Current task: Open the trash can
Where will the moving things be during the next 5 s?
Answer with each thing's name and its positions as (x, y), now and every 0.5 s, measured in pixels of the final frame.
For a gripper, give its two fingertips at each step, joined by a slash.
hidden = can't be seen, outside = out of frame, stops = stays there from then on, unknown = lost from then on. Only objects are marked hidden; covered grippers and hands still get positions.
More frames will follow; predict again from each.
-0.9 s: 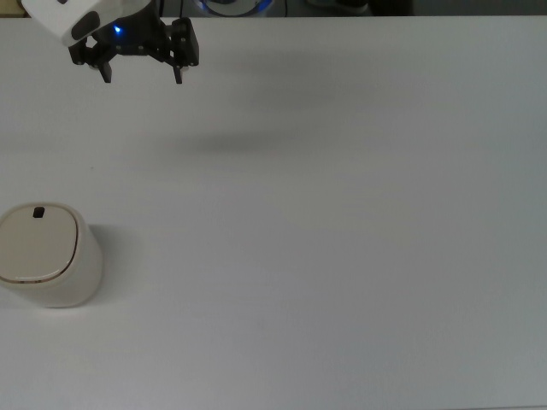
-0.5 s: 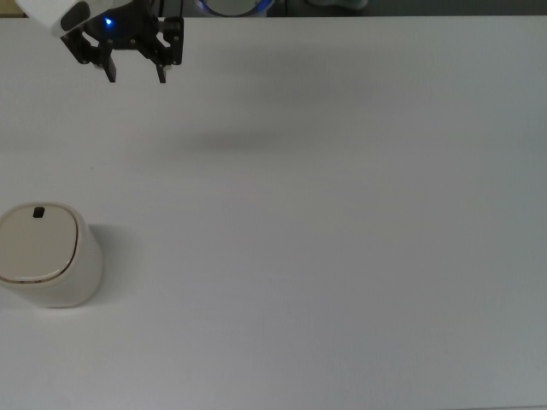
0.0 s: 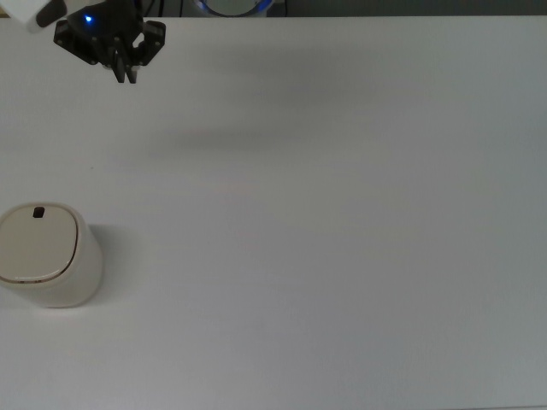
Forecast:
gripper: (125, 80)/(137, 80) (112, 125)/(113, 125) (41, 206)/(42, 206) (21, 213)/(21, 214) (11, 198)/(11, 199) (47, 130)/(55, 131) (87, 91)/(109, 93) (103, 93)/(156, 95) (113, 97)/(181, 99) (124, 90)/(190, 90) (127, 90)/(193, 90)

